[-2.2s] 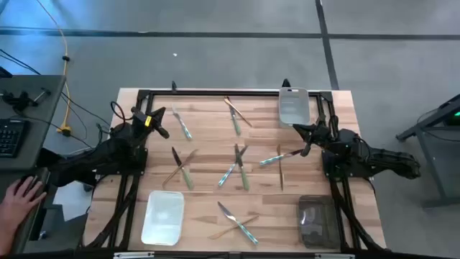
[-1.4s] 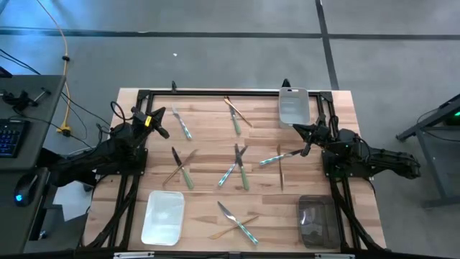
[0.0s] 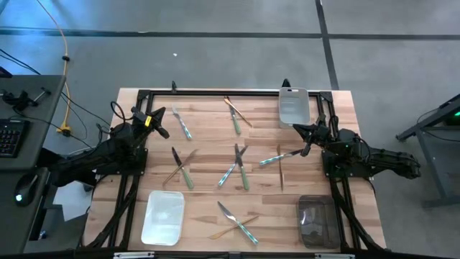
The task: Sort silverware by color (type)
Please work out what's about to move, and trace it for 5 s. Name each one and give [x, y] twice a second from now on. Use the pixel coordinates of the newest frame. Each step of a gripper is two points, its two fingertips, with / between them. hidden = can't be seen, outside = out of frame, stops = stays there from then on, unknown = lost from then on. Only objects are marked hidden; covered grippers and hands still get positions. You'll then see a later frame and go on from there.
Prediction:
robot's right gripper: [293, 125]/[293, 125] [293, 125]/[293, 125] [293, 126]/[293, 126] [293, 125]/[293, 125] [300, 121]/[300, 121] [279, 129]/[279, 129] [268, 147]/[270, 140] [266, 164]/[267, 156] [265, 165]/[266, 158] [258, 158]/[258, 158] [255, 96]/[255, 96]

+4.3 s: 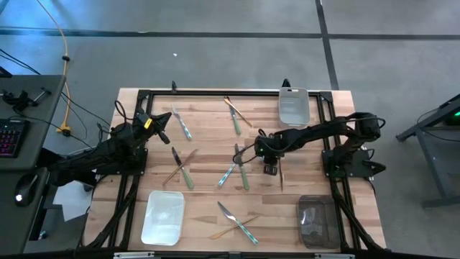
blue patterned knife: hidden hidden hidden [286, 95] [289, 100] [290, 104] stops
robot's left gripper: [172, 113]/[172, 113] [172, 113]/[172, 113] [171, 113]/[171, 113] [171, 113]/[171, 113] [172, 114]/[172, 114] [178, 122]/[178, 122] [185, 133]/[185, 133] [189, 139]/[189, 139] stops
robot's right gripper: [265, 161]/[265, 158] [247, 129]/[247, 128] [271, 86]/[271, 86] [283, 91]/[283, 91] [282, 90]/[287, 88] [263, 93]/[263, 92] [245, 117]/[245, 116] [244, 143]/[245, 141] [244, 165]/[248, 161] [240, 171]/[244, 167] [244, 170]/[246, 169]

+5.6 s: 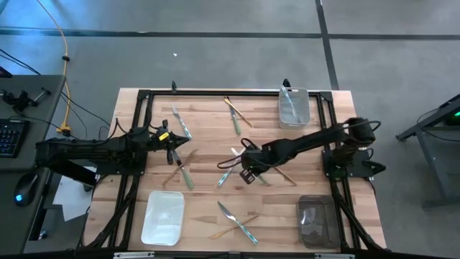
green-handled knife: [250, 167] [274, 198] [294, 207] [313, 216] [320, 219] [318, 218] [316, 217] [315, 215] [315, 214] stops
dark translucent container: [318, 222] [318, 222] [320, 221] [321, 220] [320, 217] [318, 213] [315, 209] stops
robot's left gripper: [189, 140]/[189, 140] [189, 140]/[189, 140] [189, 141]/[189, 141] [189, 142]/[189, 142] [188, 143]/[188, 143] [188, 143]/[188, 143] [188, 143]/[188, 143] [188, 143]/[188, 143] [188, 143]/[188, 143] [189, 147]/[189, 147] [189, 150]/[189, 150]
robot's right gripper: [251, 170]/[252, 170] [277, 202]/[278, 202] [317, 228]/[318, 228] [323, 230]/[324, 230] [329, 223]/[329, 222] [322, 218]/[323, 217] [314, 220]/[315, 220] [319, 216]/[320, 215] [316, 215]/[320, 212] [289, 192]/[289, 192] [257, 177]/[257, 177]

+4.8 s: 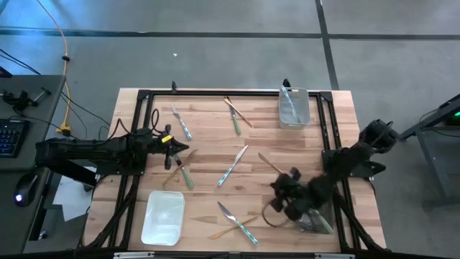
slim copper knife: [180, 167] [180, 167] [180, 167] [180, 166] [180, 166] [178, 172] [176, 179] [171, 194] [164, 214] [162, 221] [162, 221]
robot's left gripper: [189, 148]/[189, 148] [188, 149]/[189, 151] [187, 150]/[189, 155] [186, 155]/[188, 159] [185, 156]/[186, 159] [188, 155]/[188, 155] [191, 166]/[191, 166] [183, 190]/[183, 190] [178, 204]/[178, 204] [173, 209]/[173, 209] [170, 209]/[170, 209]
robot's right gripper: [269, 185]/[269, 185] [246, 160]/[246, 160] [241, 144]/[241, 144] [242, 134]/[242, 134] [241, 133]/[241, 133] [241, 132]/[241, 132] [241, 133]/[241, 133] [241, 133]/[241, 133] [240, 139]/[240, 139] stops

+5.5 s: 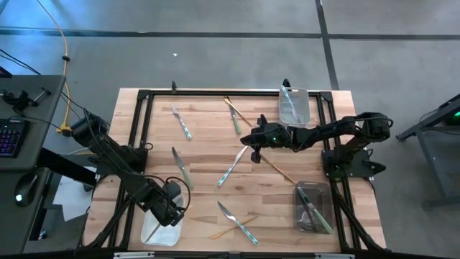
robot's left gripper: [170, 208]/[172, 209] [173, 202]/[174, 204] [208, 186]/[208, 186] [215, 166]/[215, 166] [218, 156]/[218, 156] [216, 157]/[216, 157] [215, 156]/[215, 156] [210, 155]/[210, 155] stops
robot's right gripper: [240, 141]/[240, 141] [238, 139]/[238, 139] [232, 143]/[232, 143] [235, 138]/[235, 138] [235, 137]/[235, 136] [237, 150]/[238, 146] [234, 149]/[236, 146] [235, 161]/[235, 156] [239, 185]/[240, 177] [239, 207]/[241, 200] [232, 212]/[236, 205]

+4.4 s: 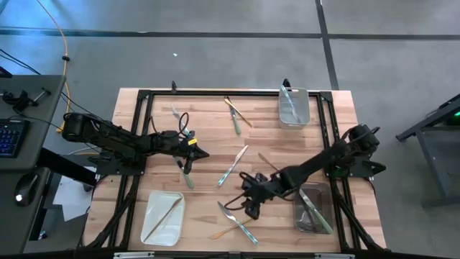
blue patterned knife: [238, 223] [238, 223] [238, 223] [238, 223] hidden hidden hidden [295, 112] [306, 105] [300, 113] [270, 110]
robot's right gripper: [241, 204]/[244, 197] [233, 211]/[237, 203] [234, 219]/[237, 212] [235, 223]/[239, 216] [237, 218]/[237, 217] [242, 186]/[242, 186] [262, 136]/[262, 136] [299, 110]/[299, 110] [305, 108]/[305, 108] [304, 108]/[304, 108] [268, 110]/[268, 110]

